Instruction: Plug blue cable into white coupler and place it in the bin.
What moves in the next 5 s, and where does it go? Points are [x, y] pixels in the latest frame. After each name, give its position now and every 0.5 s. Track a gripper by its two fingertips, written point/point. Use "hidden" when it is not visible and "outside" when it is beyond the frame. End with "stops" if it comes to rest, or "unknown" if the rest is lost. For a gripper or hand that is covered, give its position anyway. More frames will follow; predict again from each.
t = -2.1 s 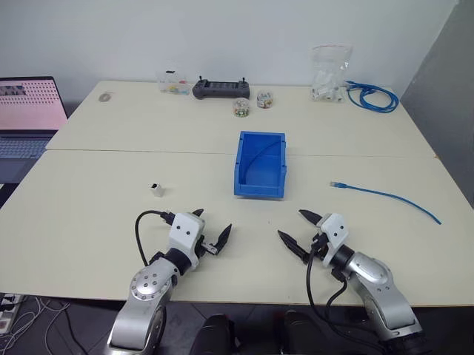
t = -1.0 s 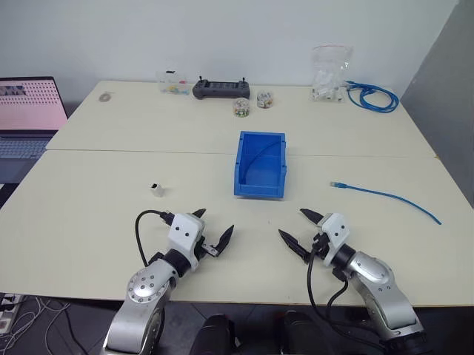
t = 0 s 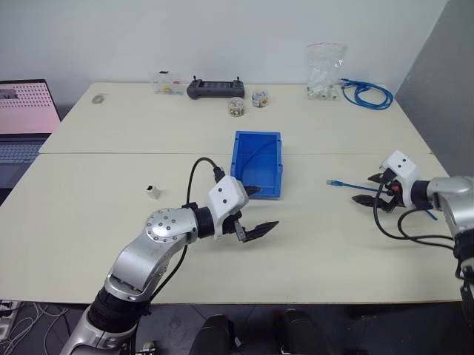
short blue ethernet cable: [385, 192] [386, 194] [385, 207] [326, 217] [268, 231] [267, 231] [265, 230] [271, 232] [303, 210] [349, 172] [361, 172]
left gripper: [262, 189]/[279, 221] [267, 191]/[284, 223] [265, 194]/[283, 226] [199, 233]/[210, 266] [180, 234]/[193, 266] [190, 214]/[204, 244] [204, 222]/[210, 245] [213, 236]/[216, 248] [237, 230]/[239, 235] [266, 208]/[268, 214] [267, 212]/[269, 218]
right gripper: [367, 178]/[351, 197] [365, 189]/[359, 197] [366, 194]/[363, 198] [309, 212]/[307, 217] [247, 225]/[246, 231] [262, 211]/[263, 243] [269, 221]/[266, 257] [275, 223]/[271, 261] [285, 226]/[278, 262] [285, 216]/[276, 244] [271, 200]/[264, 218]

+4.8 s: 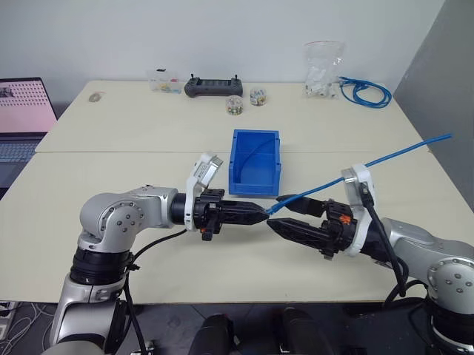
short blue ethernet cable: [358, 169] [366, 176] [363, 174] [363, 169] [360, 166] [359, 164] [359, 163] [361, 163] [362, 164] [365, 172] [366, 184]
white coupler: [150, 191] [150, 191] [150, 191] [150, 191] [155, 189] [158, 188] hidden hidden hidden [164, 197] [219, 233]
left gripper: [267, 211]/[270, 217] [267, 214]/[269, 220] [265, 215]/[268, 225] [261, 213]/[264, 231] [177, 200]/[203, 206] [143, 194]/[174, 192] [145, 195]/[175, 185] [150, 194]/[174, 182] [156, 194]/[167, 188] [158, 197]/[170, 195] [219, 230]/[227, 242]
right gripper: [276, 198]/[266, 220] [265, 203]/[262, 214] [268, 203]/[266, 210] [274, 200]/[273, 204] [275, 194]/[273, 198] [275, 192]/[273, 196] [276, 193]/[274, 198] [278, 195]/[276, 200] [279, 196]/[277, 200] [281, 201]/[279, 205] [283, 216]/[280, 221]

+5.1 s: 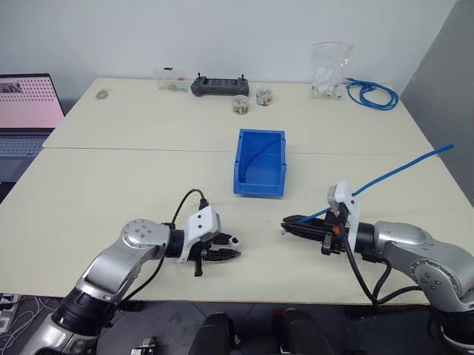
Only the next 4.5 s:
short blue ethernet cable: [366, 186] [347, 183] [317, 187] [294, 192] [279, 195] [274, 193] [267, 194] [265, 196] [288, 171] [312, 107]
white coupler: [233, 243] [238, 249] [238, 249] [237, 250] [237, 250] [236, 251] [236, 253] [236, 254] [236, 233] [246, 167]
left gripper: [235, 238]/[241, 254] [241, 244]/[243, 260] [240, 244]/[242, 260] [239, 245]/[241, 260] [238, 245]/[241, 261] [238, 246]/[240, 261] [238, 247]/[241, 263] [238, 248]/[241, 264] [226, 235]/[230, 262] [218, 204]/[229, 235]
right gripper: [283, 219]/[281, 225] [266, 223]/[264, 229] [250, 228]/[249, 235] [239, 234]/[238, 242] [232, 239]/[231, 246] [231, 240]/[231, 248] [232, 243]/[233, 251] [231, 245]/[233, 253] [234, 217]/[234, 224] [248, 150]/[246, 156]

